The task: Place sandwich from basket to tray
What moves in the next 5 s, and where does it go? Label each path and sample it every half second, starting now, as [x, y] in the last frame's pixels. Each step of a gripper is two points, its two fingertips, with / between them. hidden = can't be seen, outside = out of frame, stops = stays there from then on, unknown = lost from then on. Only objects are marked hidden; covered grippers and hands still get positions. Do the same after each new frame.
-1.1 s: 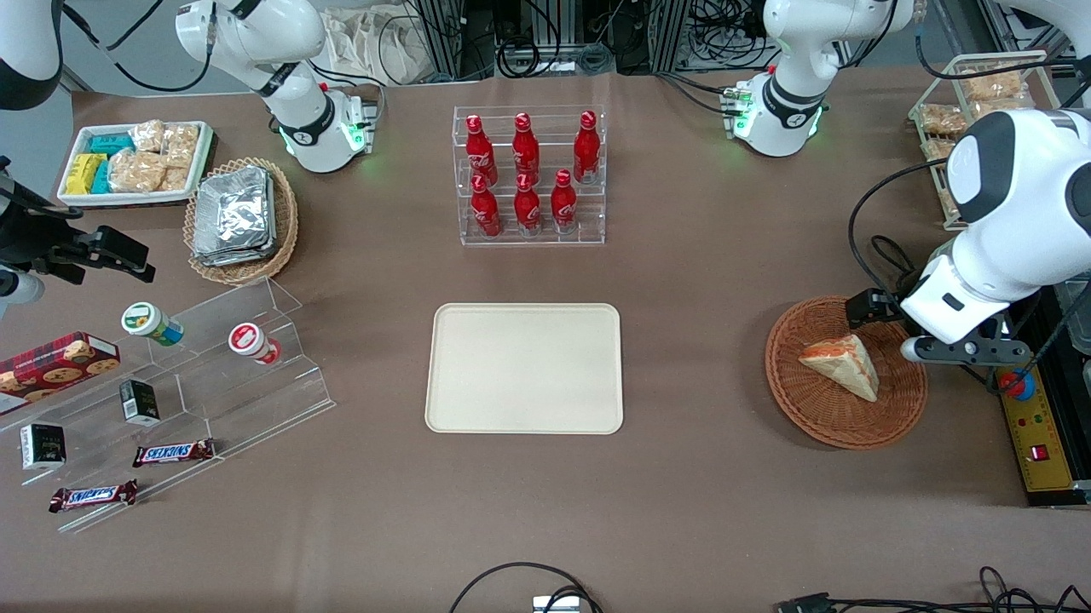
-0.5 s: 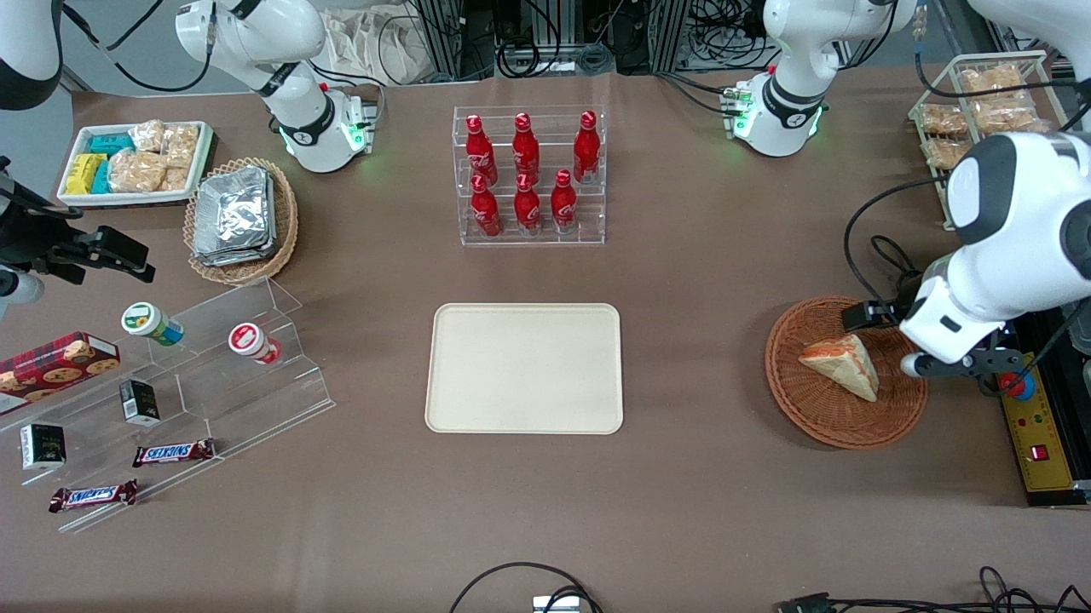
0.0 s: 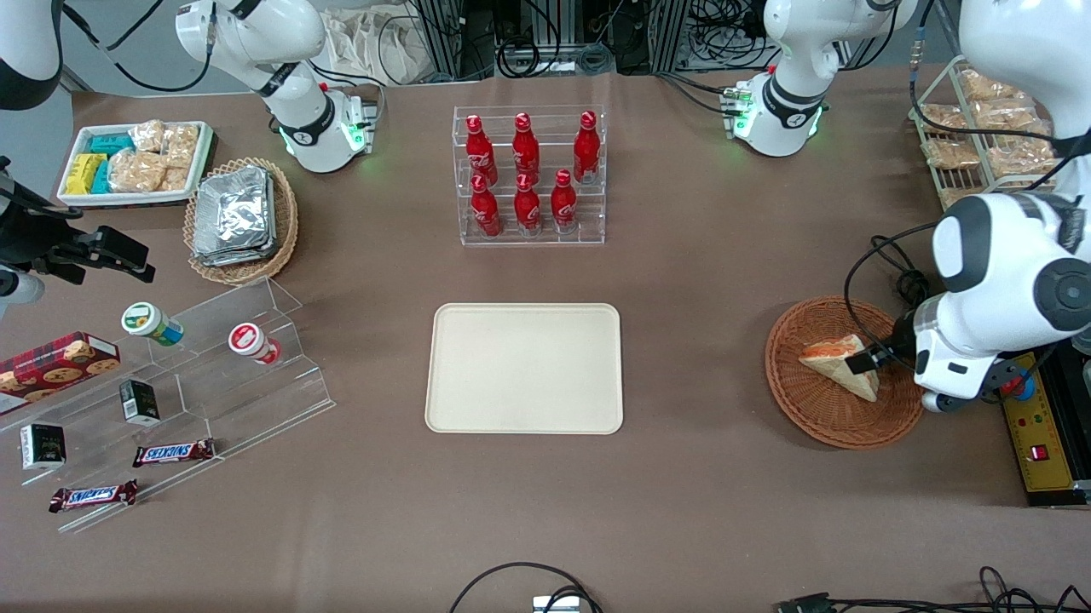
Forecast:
triangular sandwich: [844, 364] [844, 364] [844, 364] [845, 362] [847, 358] [785, 345] [655, 352] [598, 375] [588, 383] stops
gripper: [851, 363]/[896, 339] [831, 372]/[859, 338] [828, 379]/[844, 339] [826, 374]/[836, 349] [835, 362]/[843, 347] [773, 326]/[782, 319] [644, 320]/[653, 318] [591, 358]/[599, 357] [579, 361]/[607, 358] [599, 346]/[646, 339] [663, 314]/[706, 303]

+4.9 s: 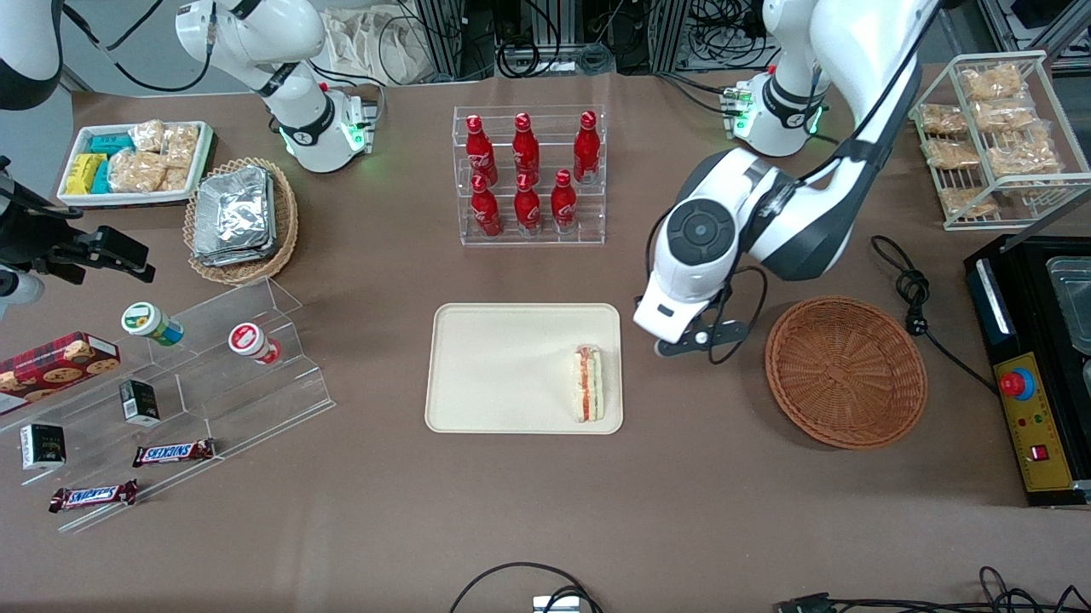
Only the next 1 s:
gripper: [658, 317]/[702, 307] [731, 302]/[778, 290] [825, 303]/[882, 289]

